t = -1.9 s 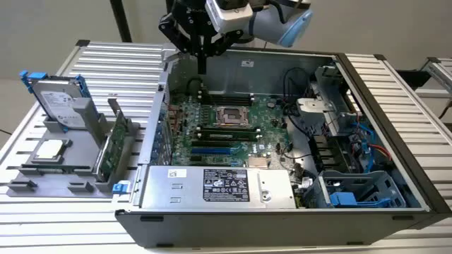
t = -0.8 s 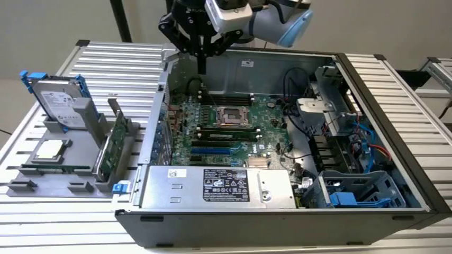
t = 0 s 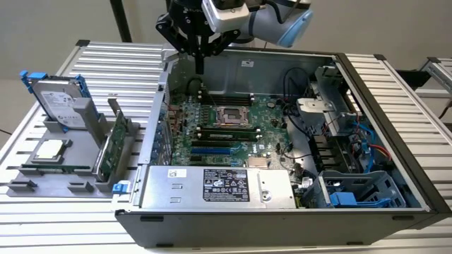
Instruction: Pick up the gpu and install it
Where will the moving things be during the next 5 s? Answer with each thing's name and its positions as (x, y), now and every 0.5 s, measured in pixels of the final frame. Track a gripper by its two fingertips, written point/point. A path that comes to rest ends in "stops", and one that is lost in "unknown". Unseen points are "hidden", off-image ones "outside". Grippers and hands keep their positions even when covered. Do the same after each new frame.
black robot gripper: (198, 73)/(202, 73) (195, 73)/(200, 73) (193, 73)/(197, 73) (191, 73)/(195, 73) (191, 73)/(195, 73) (190, 73)/(194, 73) (187, 73)/(191, 73) (185, 73)/(189, 73) (182, 73)/(186, 73) (179, 73)/(183, 73) (177, 73)/(181, 73)

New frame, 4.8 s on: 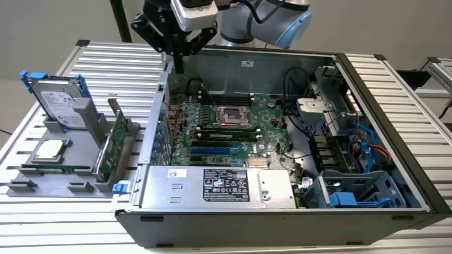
black robot gripper: (178, 73)/(182, 73) (176, 73)/(179, 73) (173, 73)/(177, 73) (171, 73)/(175, 73) (169, 73)/(173, 73) (166, 72)/(171, 72) (163, 72)/(168, 72) (160, 72)/(164, 72) (155, 72)/(159, 72) (150, 72)/(154, 72) (146, 72)/(149, 72)

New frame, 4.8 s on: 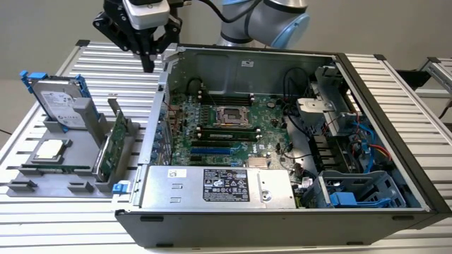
black robot gripper: (148, 72)/(151, 72) (143, 72)/(147, 72) (139, 71)/(143, 71) (135, 71)/(139, 71) (131, 71)/(135, 71) (127, 71)/(131, 71) (123, 71)/(127, 71) (119, 71)/(123, 71) (115, 71)/(119, 71) (111, 71)/(115, 71) (107, 71)/(111, 71)

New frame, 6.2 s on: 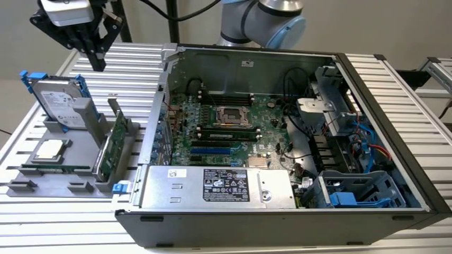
black robot gripper: (97, 71)/(101, 71) (93, 70)/(97, 70) (89, 70)/(93, 70) (86, 70)/(90, 70) (85, 70)/(89, 70) (84, 71)/(88, 71) (84, 72)/(87, 72) (83, 73)/(87, 73) (83, 74)/(86, 74) stops

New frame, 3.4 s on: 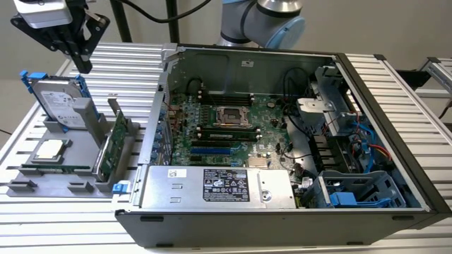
black robot gripper: (83, 73)/(87, 73) (83, 74)/(86, 74) (82, 75)/(86, 75) (81, 77)/(85, 77) (81, 78)/(84, 78) (80, 79)/(83, 79) (79, 81)/(83, 81) (78, 82)/(82, 82) (77, 83)/(81, 83) (76, 84)/(79, 84) (75, 86)/(78, 86)

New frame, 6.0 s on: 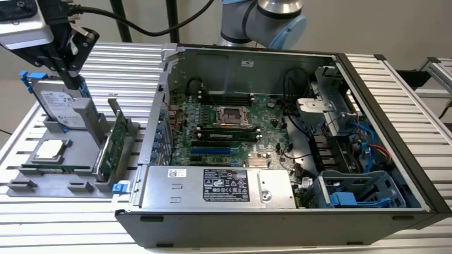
black robot gripper: (73, 89)/(76, 89) (71, 91)/(75, 91) (69, 93)/(73, 93) (67, 96)/(71, 96) (66, 98)/(70, 98) (65, 100)/(69, 100) (66, 102)/(69, 102) (67, 104)/(71, 104) (68, 105)/(71, 105) stops

